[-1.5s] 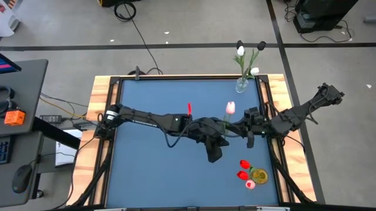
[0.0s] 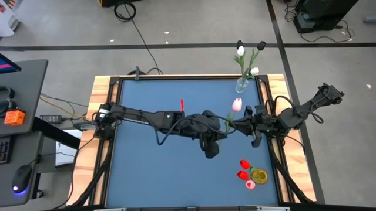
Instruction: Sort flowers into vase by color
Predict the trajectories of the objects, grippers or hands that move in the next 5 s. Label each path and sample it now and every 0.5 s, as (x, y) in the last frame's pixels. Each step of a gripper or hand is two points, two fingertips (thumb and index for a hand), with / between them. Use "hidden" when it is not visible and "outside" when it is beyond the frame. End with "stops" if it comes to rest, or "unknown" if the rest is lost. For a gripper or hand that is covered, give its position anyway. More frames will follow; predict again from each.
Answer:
pink tulip with green stem: (231, 118) (232, 117) (234, 115) (234, 114) (234, 114) (236, 116) (247, 126) (258, 137) (261, 151) (262, 159) (253, 159)
robot's left gripper: (226, 136)/(226, 136) (226, 135)/(226, 135) (226, 134)/(226, 134) (226, 130)/(226, 130) (227, 130)/(227, 130) (220, 130)/(221, 134) (209, 122)/(211, 128) (202, 126)/(205, 131) (195, 118)/(198, 122) stops
robot's right gripper: (229, 124)/(229, 123) (229, 132)/(228, 123) (226, 129)/(226, 123) (232, 126)/(231, 117) (226, 127)/(226, 120) (227, 124)/(227, 124) (246, 138)/(246, 137) (259, 150)/(259, 150) (259, 162)/(259, 161) (261, 168)/(259, 164) (274, 176)/(271, 169)

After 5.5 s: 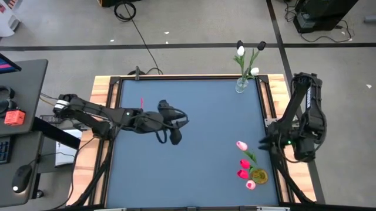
robot's left gripper: (188, 116)/(190, 121) (182, 112)/(183, 117) (184, 103)/(184, 105) (174, 103)/(174, 103) (160, 108)/(160, 109) (155, 111)/(155, 112) (149, 114)/(149, 114) (145, 115)/(145, 115) stops
robot's right gripper: (259, 148)/(260, 143) (249, 129)/(250, 124) (234, 118)/(234, 114) (218, 107)/(218, 107) (224, 108)/(224, 108) (226, 108)/(226, 107) (231, 111)/(231, 111) (234, 113)/(234, 113) (237, 111)/(237, 111) (237, 113)/(237, 113) (236, 115)/(236, 115)

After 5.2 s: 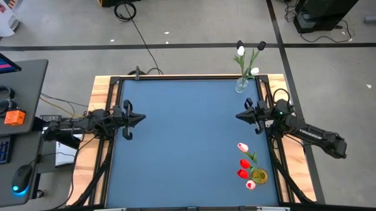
robot's right gripper: (236, 116)/(236, 116) (235, 119)/(235, 119) (231, 122)/(231, 122) (231, 121)/(230, 120) (232, 122)/(232, 120) (239, 115)/(238, 114) stops

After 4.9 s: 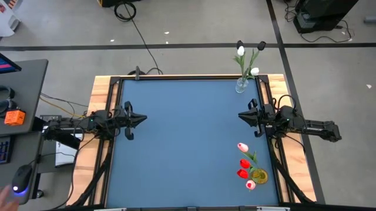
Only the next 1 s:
human hand: (1, 193)/(9, 186) (2, 182)/(12, 176) (4, 171)/(15, 165)

